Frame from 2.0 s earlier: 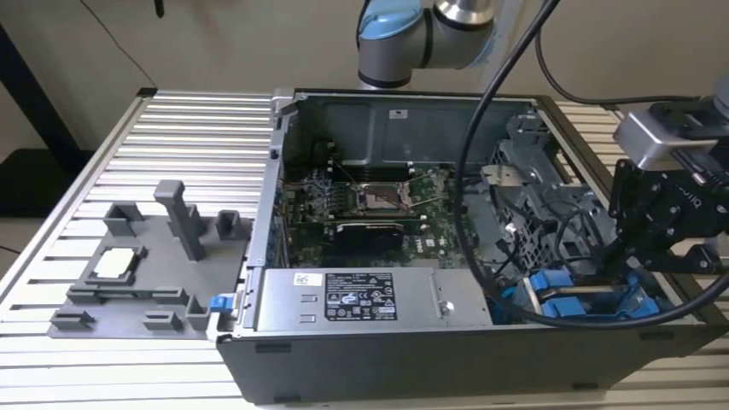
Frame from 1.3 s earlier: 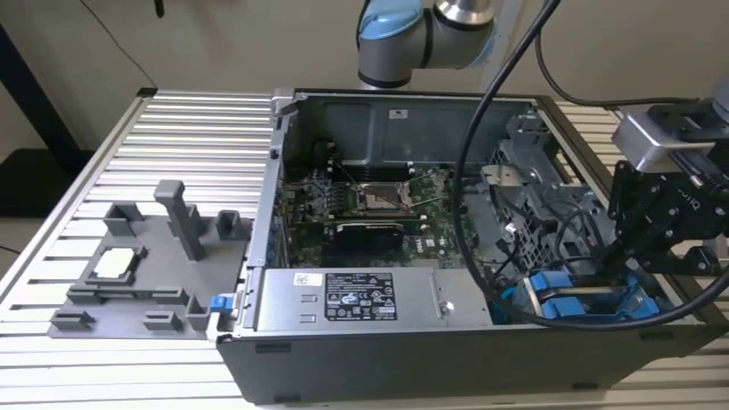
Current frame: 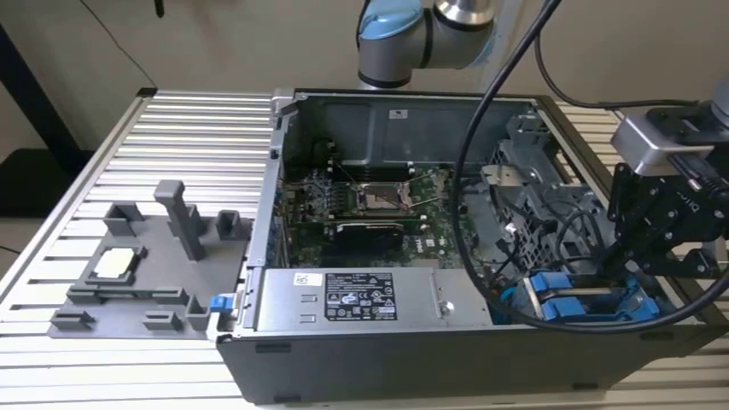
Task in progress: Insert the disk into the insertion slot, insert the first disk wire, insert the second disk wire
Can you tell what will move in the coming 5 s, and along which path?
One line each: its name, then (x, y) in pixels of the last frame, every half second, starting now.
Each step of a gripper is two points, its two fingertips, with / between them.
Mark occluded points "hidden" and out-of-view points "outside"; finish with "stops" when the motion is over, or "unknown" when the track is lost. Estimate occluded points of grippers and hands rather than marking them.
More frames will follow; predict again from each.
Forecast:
gripper: (608, 264)/(613, 271) (608, 264)/(613, 272) (608, 264)/(612, 272) (609, 264)/(614, 272) (609, 264)/(613, 272) (608, 265)/(613, 272) (606, 267)/(611, 275) (605, 268)/(610, 275) (604, 267)/(609, 276) (610, 257)/(619, 271) (622, 243)/(632, 258)

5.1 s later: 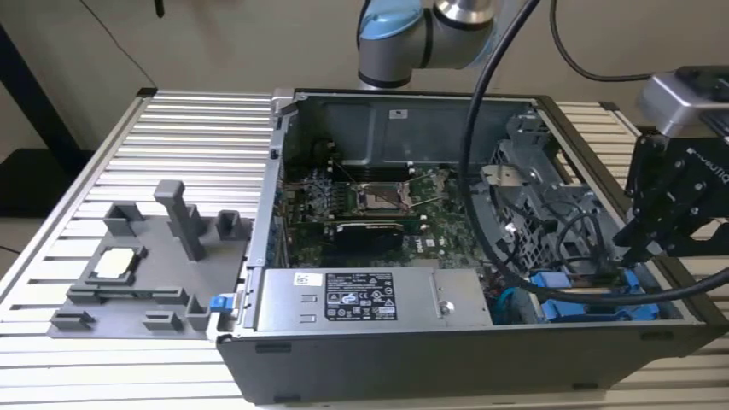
gripper: (625, 241)/(634, 255) (628, 237)/(638, 251) (628, 236)/(638, 250) (623, 230)/(633, 244) (617, 222)/(626, 235) (605, 222)/(613, 235) (584, 222)/(592, 235) (563, 221)/(571, 235) (545, 218)/(552, 231) (543, 214)/(550, 226) (541, 211)/(548, 223)

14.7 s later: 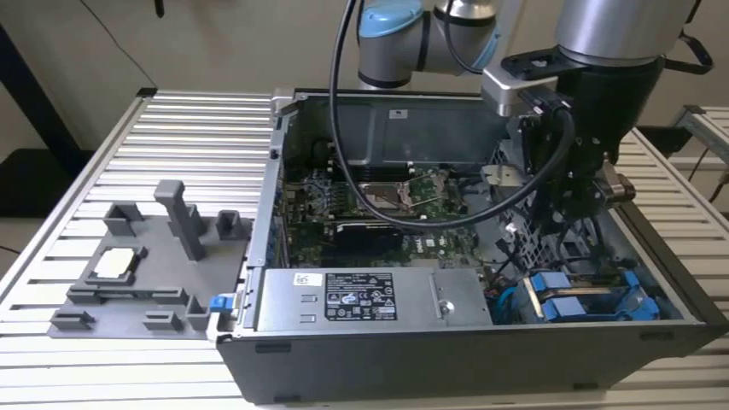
black disk cable with white tag: (523, 219) (523, 219) (523, 218) (523, 218) (527, 221) (532, 224) (536, 227) stops
gripper: (541, 219)/(548, 227) (539, 218)/(549, 230) (541, 220)/(547, 227) (542, 222)/(545, 226) (544, 224)/(547, 228) (550, 232)/(553, 236) (557, 241)/(561, 246) (564, 249)/(568, 254) (568, 252)/(572, 257) (566, 250)/(570, 254) (561, 240)/(564, 244)

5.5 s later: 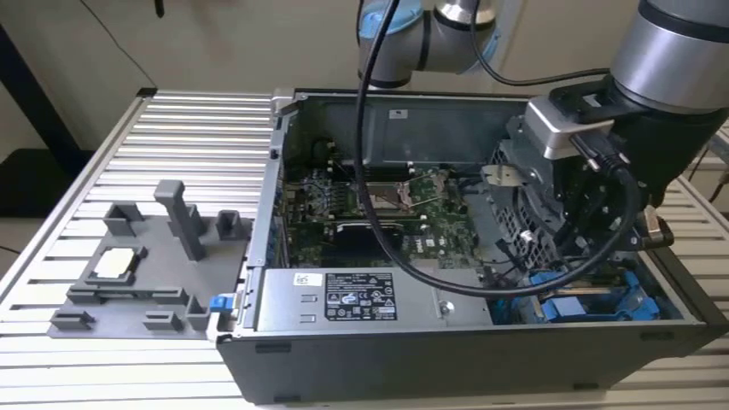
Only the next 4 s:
gripper: (565, 243)/(568, 248) (570, 247)/(574, 252) (576, 253)/(580, 258) (580, 260)/(584, 265) stops

